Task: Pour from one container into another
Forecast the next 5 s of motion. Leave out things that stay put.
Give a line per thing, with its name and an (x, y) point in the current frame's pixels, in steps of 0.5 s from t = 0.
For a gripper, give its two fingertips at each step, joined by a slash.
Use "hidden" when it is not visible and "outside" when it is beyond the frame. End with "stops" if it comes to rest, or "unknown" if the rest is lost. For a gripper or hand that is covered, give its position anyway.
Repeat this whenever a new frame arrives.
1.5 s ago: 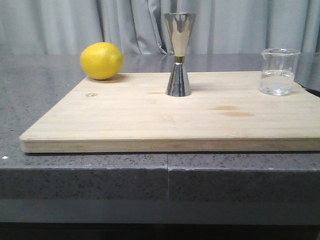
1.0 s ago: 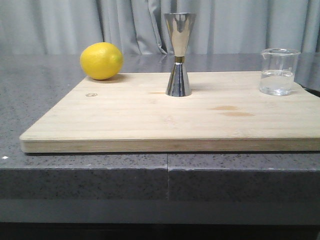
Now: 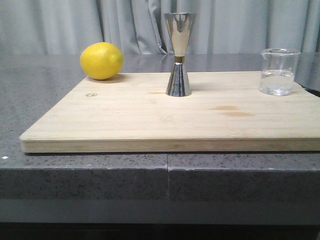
steel jigger: (179, 54) (179, 54) (179, 54) (179, 54) (179, 54) (179, 54) (179, 54) (179, 54) (179, 54) (182, 54) (186, 54)
robot's left gripper: outside outside outside outside outside (94, 11)/(132, 10) (152, 45)/(188, 45) (174, 55)/(206, 54) (188, 56)/(214, 55) (194, 58)/(210, 58) (198, 59)/(205, 59)

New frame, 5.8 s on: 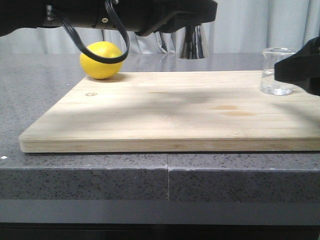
steel jigger: (194, 13) (195, 19) (199, 16) (199, 16) (199, 16) (200, 17) (201, 21) (202, 22) stops
small glass beaker: (278, 71) (278, 71) (277, 71) (274, 71) (271, 71) (274, 57) (280, 11) hidden hidden hidden hidden
robot's left gripper: (208, 13)/(215, 12) (212, 19)/(220, 18) (215, 15)/(223, 15) (216, 15)/(223, 15) (216, 15)/(223, 15) (216, 17)/(223, 16) (217, 19)/(225, 19) (219, 22)/(227, 22) (221, 20)/(228, 20) stops
robot's right gripper: (283, 71)/outside (264, 71)/(300, 68) (254, 76)/(283, 74) (252, 79)/(280, 77) (256, 78)/(277, 76) (257, 70)/(279, 68) (270, 20)/(293, 17) outside outside outside outside

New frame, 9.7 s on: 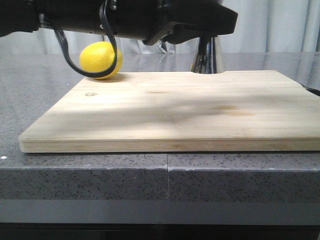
steel jigger: (207, 23) (207, 23) (207, 23) (209, 22) (210, 22) (210, 23) (210, 23) (210, 23) (210, 23) (210, 23) (198, 23)
small glass beaker: hidden hidden hidden (282, 0) (271, 15) (254, 45) (246, 62) stops
robot's right gripper: outside outside outside (270, 5)/outside (260, 24)/(274, 18) (245, 55)/(258, 49) (237, 71)/(250, 66) (235, 72)/(247, 67) (235, 74)/(252, 68) (235, 55)/(255, 49) outside

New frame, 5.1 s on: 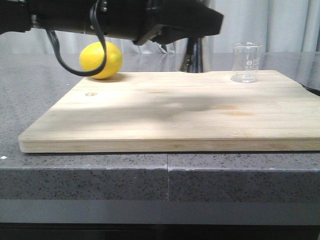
steel jigger: (195, 23) (162, 25) (149, 40) (144, 51) (146, 57) stops
robot's left gripper: (212, 22)/(219, 22) (173, 13)/(178, 12) (160, 50)/(164, 50) (160, 62)/(164, 63) (161, 62)/(164, 63) (161, 62)/(165, 63) (161, 62)/(166, 63) (160, 60)/(169, 62) (154, 58)/(166, 61) (149, 49)/(158, 52) (138, 41)/(146, 42)

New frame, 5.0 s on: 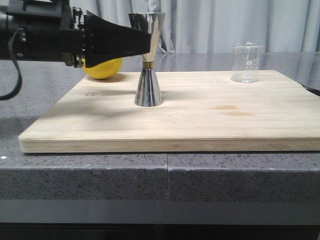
robot's left gripper: (138, 41)/(146, 42) (86, 15)/(91, 12) outside outside stops

